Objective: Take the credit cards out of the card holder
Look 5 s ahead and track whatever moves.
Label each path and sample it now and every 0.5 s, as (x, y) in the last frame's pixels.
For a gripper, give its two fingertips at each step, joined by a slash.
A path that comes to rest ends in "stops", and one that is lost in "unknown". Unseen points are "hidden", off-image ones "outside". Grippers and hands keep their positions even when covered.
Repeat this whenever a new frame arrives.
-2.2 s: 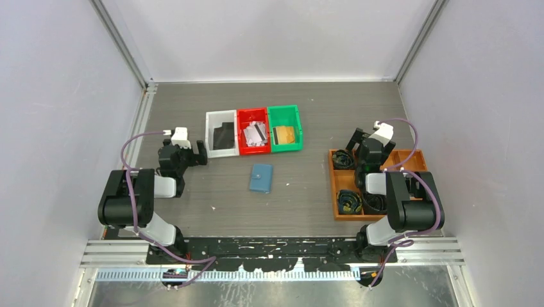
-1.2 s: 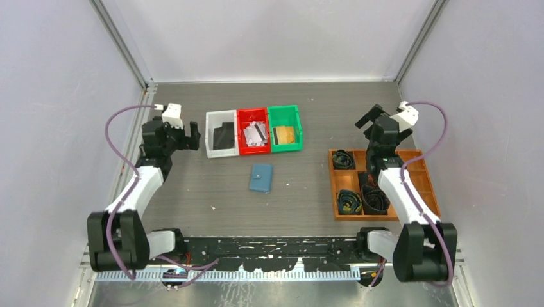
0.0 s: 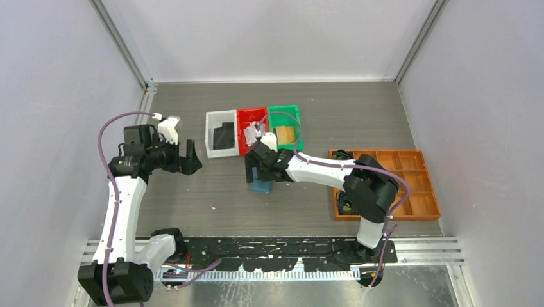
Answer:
blue card holder: (261, 178) (257, 182) (255, 185) hidden (224, 164) (224, 164) (226, 164) (220, 161) (219, 156) (220, 150) (222, 149)
robot's left gripper: (177, 159)/(200, 164) (177, 160)/(200, 166) (177, 159)/(200, 165) (191, 164)/(212, 167) (205, 161)/(221, 156) (214, 157)/(219, 155) (216, 155)/(216, 155) (214, 151)/(215, 151) (211, 144)/(212, 144) (210, 135)/(211, 135) (204, 138)/(204, 137)
robot's right gripper: (253, 176)/(276, 173) (248, 179)/(271, 175) (245, 190)/(267, 183) (255, 191)/(270, 182) (230, 180)/(245, 168) (217, 180)/(231, 165) (220, 174)/(238, 163) (227, 177)/(233, 174) (233, 175)/(244, 174) (224, 158)/(226, 159) (229, 155)/(229, 157)

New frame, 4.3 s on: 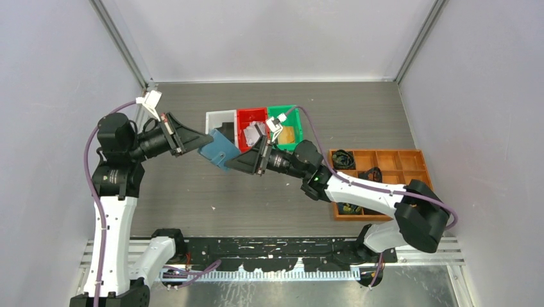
blue card holder: (219, 150) (221, 149) (223, 149) (224, 152) (225, 156) (228, 178) (226, 193) (226, 187) (222, 168) stops
robot's left gripper: (211, 138)/(211, 138) (206, 133)/(206, 133) (203, 146)/(203, 146) (205, 149)/(205, 149) (200, 152)/(212, 151) (204, 165)/(216, 180) (214, 189)/(218, 204) (215, 197)/(217, 200) (217, 181)/(219, 184) stops
robot's right gripper: (225, 163)/(230, 163) (225, 154)/(225, 156) (235, 154)/(235, 154) (233, 151)/(237, 150) (233, 155)/(236, 154) (231, 182)/(233, 178) (228, 190)/(230, 185) (223, 189)/(228, 177) (229, 173)/(234, 169) (219, 166)/(224, 162) (219, 165)/(221, 163)

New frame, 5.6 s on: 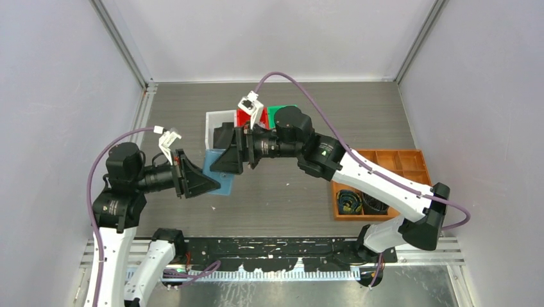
blue card holder: (218, 172) (206, 160) (201, 160) (200, 161) (200, 160) (202, 158) (206, 156) (212, 156) (212, 157) (212, 158) (245, 173)
robot's left gripper: (217, 179)/(219, 182) (200, 167)/(206, 170) (199, 167)/(204, 170) (198, 169)/(204, 172) (198, 169)/(203, 172) (199, 167)/(205, 170) (207, 166)/(211, 168) (212, 162)/(215, 164) (213, 165)/(216, 166) (213, 166)/(216, 168) (205, 166)/(218, 175)
robot's right gripper: (212, 165)/(223, 157) (220, 157)/(236, 155) (201, 159)/(215, 158) (203, 161)/(214, 160) (205, 163)/(213, 163) (229, 159)/(230, 159) (235, 165)/(256, 161) (228, 163)/(245, 159) (228, 152)/(236, 151) (235, 156)/(237, 155) (242, 166)/(243, 166)

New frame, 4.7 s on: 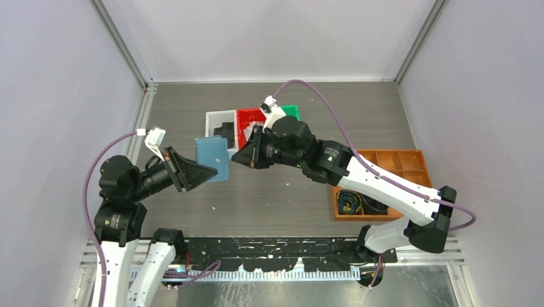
blue card holder: (212, 159) (254, 184) (239, 201) (227, 213) (211, 215) (206, 211) (207, 197) (206, 180) stops
robot's left gripper: (213, 166)/(216, 169) (203, 167)/(217, 180) (211, 184)/(219, 204) (213, 179)/(222, 205) (215, 183)/(219, 215) (216, 198)/(216, 200) (213, 177)/(214, 178) (210, 159)/(210, 160) (205, 160)/(206, 161) stops
robot's right gripper: (235, 158)/(235, 158) (248, 182)/(248, 182) (238, 201)/(238, 201) (218, 197)/(218, 197) (209, 202)/(209, 202) (205, 201)/(207, 197) (246, 207)/(255, 177) (232, 199)/(244, 176) (228, 184)/(241, 165) (214, 185)/(223, 165) (211, 179)/(212, 168)

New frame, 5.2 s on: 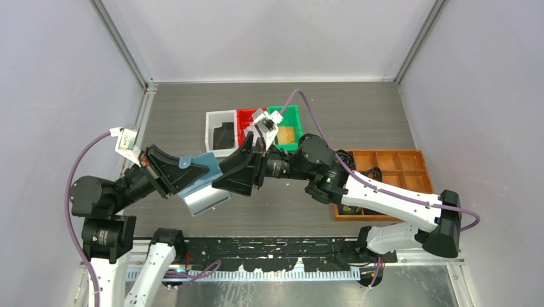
blue card holder: (203, 183) (202, 181) (202, 179) (202, 179) (202, 179) (201, 180) (202, 183) (202, 184) (206, 180) (216, 177) (217, 179)
robot's left gripper: (207, 163)/(207, 164) (205, 161)/(206, 162) (206, 157)/(206, 158) (205, 159)/(206, 160) (205, 159)/(206, 160) (206, 162)/(206, 163) (205, 164)/(205, 166) (207, 164)/(207, 166) (204, 156)/(206, 163) (202, 162)/(205, 168) (201, 170)/(208, 186)
robot's right gripper: (212, 181)/(213, 168) (241, 194)/(245, 175) (226, 192)/(232, 174) (233, 203)/(237, 183) (228, 202)/(230, 182) (221, 193)/(225, 175) (210, 185)/(212, 171) (210, 175)/(210, 161) (206, 171)/(206, 171) (220, 161)/(220, 161) (221, 164)/(221, 164)

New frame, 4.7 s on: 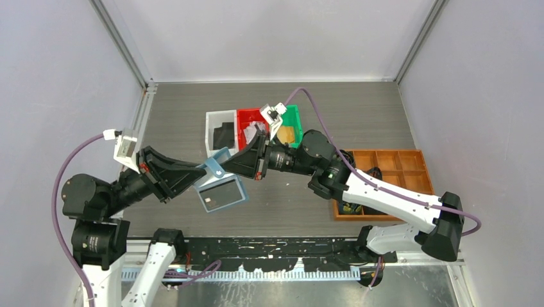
blue card holder: (218, 180) (216, 179) (218, 180) (222, 195) (222, 199) (220, 168) (210, 146) (205, 142) (203, 149) (196, 163) (191, 160)
robot's left gripper: (204, 166)/(205, 169) (204, 175)/(208, 183) (212, 176)/(212, 177) (216, 191)/(216, 192) (216, 196)/(216, 197) (214, 183)/(218, 204) (209, 171)/(215, 186) (194, 159)/(200, 176) (194, 161)/(202, 178) (189, 170)/(191, 196) (192, 172)/(193, 177)
robot's right gripper: (220, 163)/(220, 163) (220, 164)/(220, 164) (221, 175)/(223, 167) (227, 194)/(228, 177) (218, 190)/(218, 188) (218, 162)/(218, 162) (216, 133)/(216, 133) (214, 115)/(214, 115) (208, 148)/(208, 147) (208, 155)/(208, 154) (201, 150)/(200, 149)

